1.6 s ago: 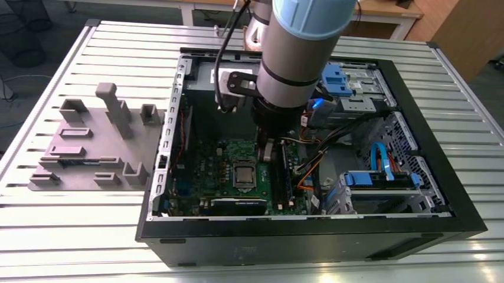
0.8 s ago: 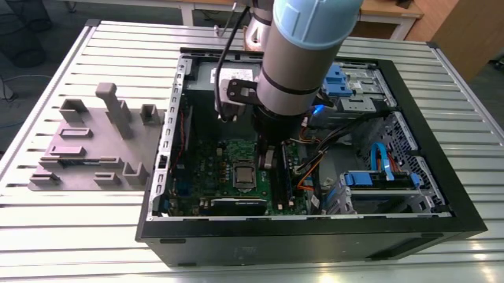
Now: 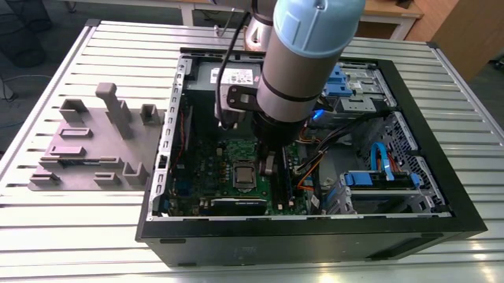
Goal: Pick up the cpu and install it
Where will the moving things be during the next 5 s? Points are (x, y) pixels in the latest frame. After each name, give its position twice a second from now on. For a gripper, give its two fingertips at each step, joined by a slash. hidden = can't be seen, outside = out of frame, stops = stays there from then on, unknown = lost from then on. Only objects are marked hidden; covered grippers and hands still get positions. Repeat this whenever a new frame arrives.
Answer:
gripper: (263, 168)/(263, 168) (263, 169)/(263, 169) (264, 170)/(264, 170) (264, 171)/(264, 171) (264, 172)/(264, 172) (264, 173)/(264, 173) (264, 174)/(264, 174) (264, 176)/(264, 176) (264, 178)/(264, 178) (264, 181)/(264, 181) (264, 184)/(264, 184)

